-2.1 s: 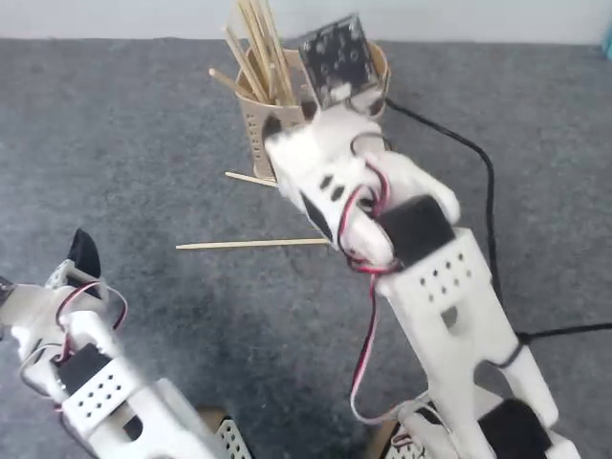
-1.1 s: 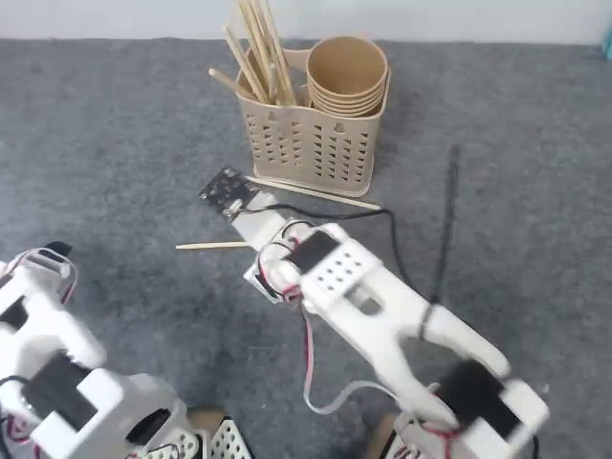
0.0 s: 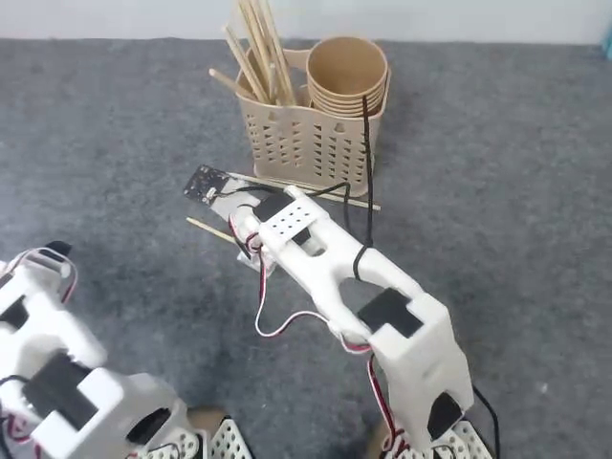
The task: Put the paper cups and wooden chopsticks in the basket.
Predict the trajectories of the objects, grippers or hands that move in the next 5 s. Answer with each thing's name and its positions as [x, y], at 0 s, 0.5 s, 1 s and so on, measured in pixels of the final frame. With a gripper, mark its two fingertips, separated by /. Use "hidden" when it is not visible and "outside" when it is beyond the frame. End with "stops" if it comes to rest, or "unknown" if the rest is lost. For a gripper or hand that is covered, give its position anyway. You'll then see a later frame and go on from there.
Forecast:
wooden chopstick: [263, 252] [238, 195] [258, 90] [288, 27] [306, 63] [278, 78] stops
right gripper: [261, 254]/[266, 250] [245, 206]/[251, 201] [255, 98]/[266, 95] [281, 22]/[293, 19] [302, 1]/[334, 0] [313, 12]/[341, 3] [333, 103]/[360, 92] [354, 194]/[380, 181] [363, 229]/[385, 214] [364, 226]/[382, 210] [366, 224]/[383, 209]

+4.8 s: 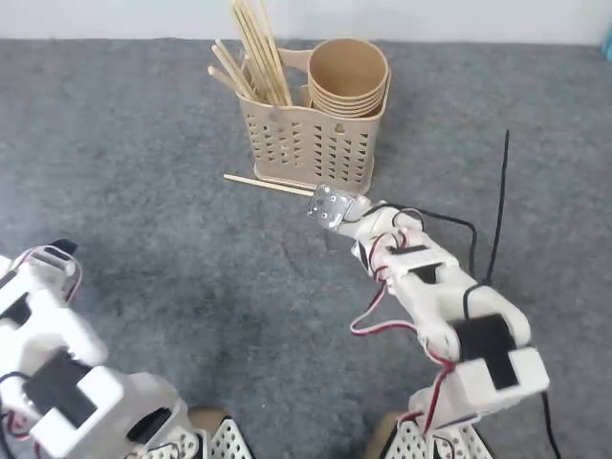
wooden chopstick: [301, 192] [301, 192] [301, 192] [300, 191] [298, 190] [298, 192] [297, 193] [292, 194] stops
right gripper: [364, 225]/[381, 208] [367, 214]/[386, 205] [370, 198]/[392, 199] [367, 203]/[388, 203] [358, 214]/[379, 212] [341, 234]/[365, 228] [364, 197]/[388, 200] [353, 214]/[373, 213] [340, 227]/[361, 223] [329, 231]/[350, 222] [324, 229]/[338, 213]

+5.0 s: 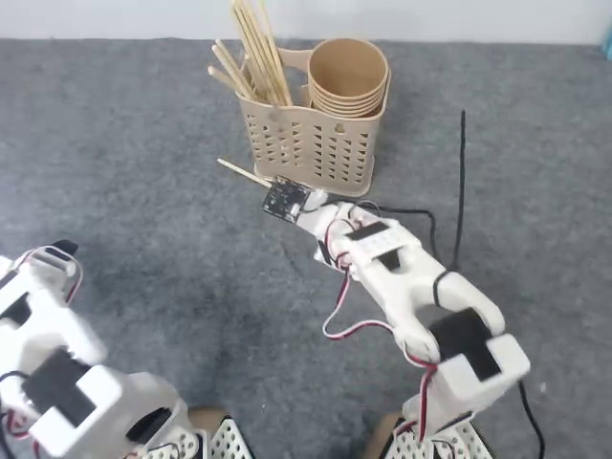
wooden chopstick: [288, 195] [280, 212] [272, 229] [270, 235] [270, 239] [265, 172] [259, 87] [278, 37] [287, 57] [283, 77] [282, 77]
left gripper: [55, 259]/[76, 244] [55, 259]/[76, 244] [55, 259]/[76, 244] [55, 259]/[76, 244] [55, 259]/[76, 244] [55, 259]/[76, 244] [55, 259]/[76, 244] [55, 259]/[76, 244] [55, 259]/[76, 244] [70, 254]/[92, 238] [95, 245]/[117, 229]
right gripper: [324, 229]/[338, 213] [313, 248]/[324, 229] [302, 267]/[311, 245] [290, 261]/[296, 244] [278, 248]/[281, 239] [266, 175]/[273, 169] [254, 86]/[267, 82] [270, 27]/[283, 25] [282, 11]/[305, 5] [344, 58]/[368, 51] [449, 138]/[462, 133]

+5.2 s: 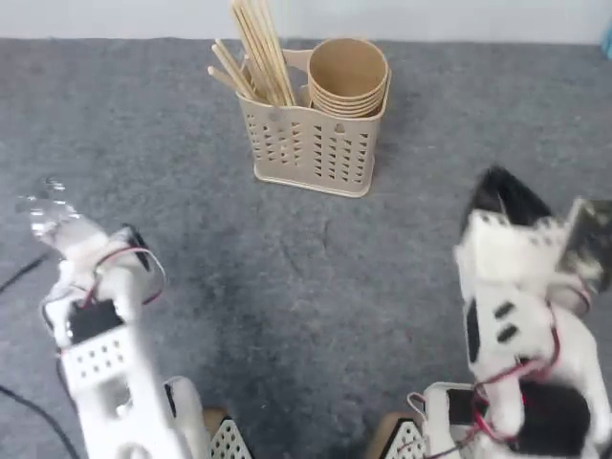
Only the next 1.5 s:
left gripper: [105, 241]/[127, 226] [160, 249]/[185, 244] [179, 277]/[203, 272] [183, 289]/[206, 284]
right gripper: [491, 169]/[499, 166] [468, 276]/[476, 273] [447, 313]/[455, 311] [442, 323]/[448, 321]

